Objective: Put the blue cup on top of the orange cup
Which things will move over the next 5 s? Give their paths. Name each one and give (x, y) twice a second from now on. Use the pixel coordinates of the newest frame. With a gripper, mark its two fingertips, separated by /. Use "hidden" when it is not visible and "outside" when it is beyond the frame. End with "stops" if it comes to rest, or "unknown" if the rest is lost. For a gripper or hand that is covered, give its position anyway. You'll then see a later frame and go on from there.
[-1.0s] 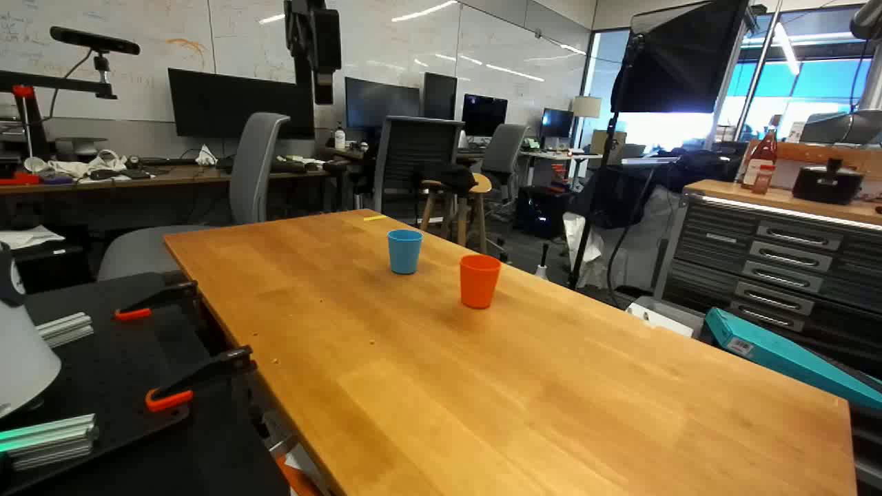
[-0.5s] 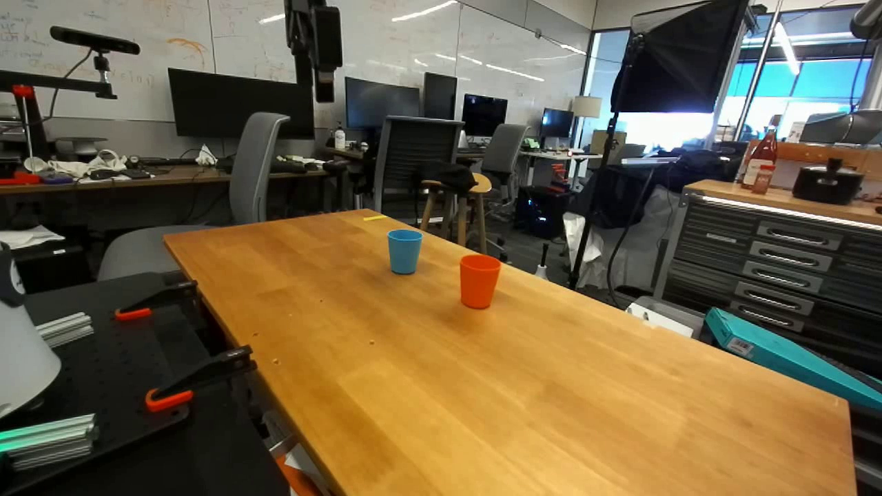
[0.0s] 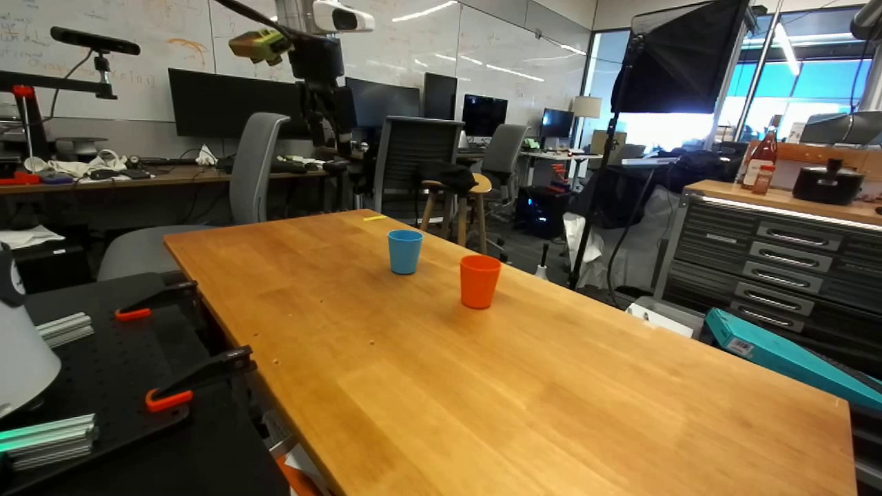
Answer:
blue plastic cup: (404, 252) (404, 252) (404, 252) (404, 252) (404, 252) (427, 251) (446, 212) (475, 202) (491, 211) (489, 233) (481, 257)
gripper: (345, 156)/(321, 146) (385, 192)/(361, 186) (417, 221)/(395, 214) (412, 241)/(391, 234) (406, 248)/(395, 243) (421, 251)/(420, 251) (440, 209)/(438, 209) (469, 196)/(468, 196) (490, 209)/(489, 209) (482, 231)/(481, 231) (479, 242)/(476, 241)

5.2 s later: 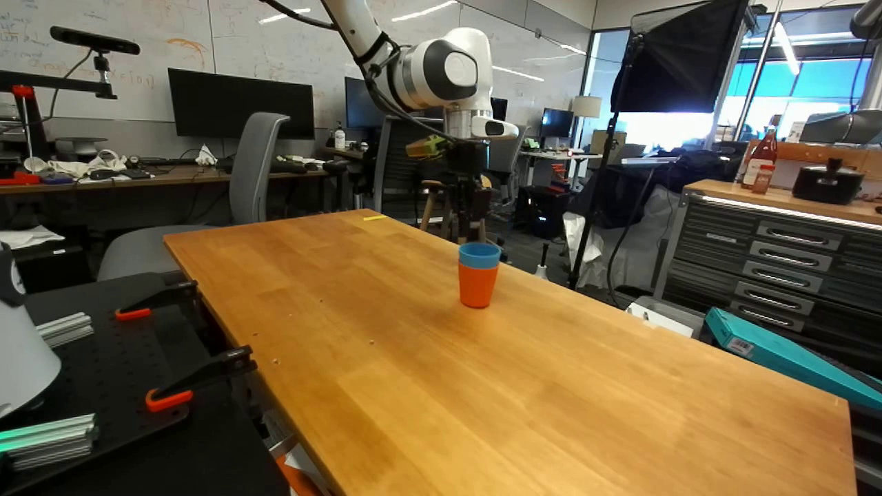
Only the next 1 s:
gripper: (474, 241)/(466, 238) (440, 196)/(421, 191) (432, 153)/(407, 149)

